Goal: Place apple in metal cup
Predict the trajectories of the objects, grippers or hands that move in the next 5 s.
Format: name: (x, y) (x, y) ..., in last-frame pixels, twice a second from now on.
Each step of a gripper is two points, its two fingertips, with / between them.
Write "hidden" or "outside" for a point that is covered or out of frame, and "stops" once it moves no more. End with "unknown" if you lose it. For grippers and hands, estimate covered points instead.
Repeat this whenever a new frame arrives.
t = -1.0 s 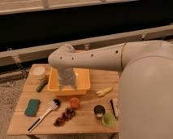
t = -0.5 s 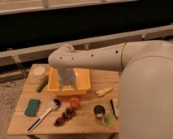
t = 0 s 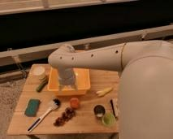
red apple: (75, 103) (75, 103) (75, 103) (75, 103) (75, 103) (75, 103) (75, 103) (75, 103) (74, 103) (75, 102) (76, 98)
robot's right gripper: (61, 90)/(78, 89) (61, 90)/(78, 89) (61, 90)/(78, 89) (61, 93)/(78, 91) (61, 103)/(78, 99) (64, 105)/(79, 101) (66, 104)/(81, 102) (67, 103)/(82, 101) (67, 102)/(82, 101) (72, 103)/(78, 103) (75, 98)/(77, 98)

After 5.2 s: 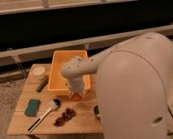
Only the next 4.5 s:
red apple: (77, 96) (82, 98) (88, 104) (92, 109) (95, 111) (98, 112) (99, 110) stops
robot's right gripper: (77, 96)/(78, 96) (84, 95)/(85, 95) (88, 102)/(89, 102) (94, 110)/(96, 110) (97, 112)/(98, 112) (99, 110)/(100, 110) (101, 108)/(102, 108) (97, 108)/(106, 109) (91, 106)/(112, 108) (91, 105)/(112, 107)

